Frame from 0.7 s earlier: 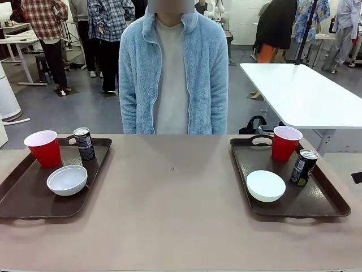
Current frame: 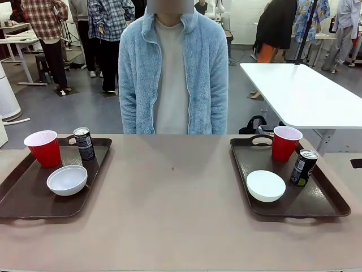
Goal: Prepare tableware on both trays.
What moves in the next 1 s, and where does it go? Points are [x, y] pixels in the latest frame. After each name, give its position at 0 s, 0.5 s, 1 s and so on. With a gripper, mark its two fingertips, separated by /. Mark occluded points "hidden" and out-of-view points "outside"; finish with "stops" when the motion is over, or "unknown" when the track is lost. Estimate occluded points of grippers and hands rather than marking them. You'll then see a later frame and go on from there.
robot's right gripper: [355, 165]/outside [346, 159]/[355, 136] [347, 159]/[356, 136]

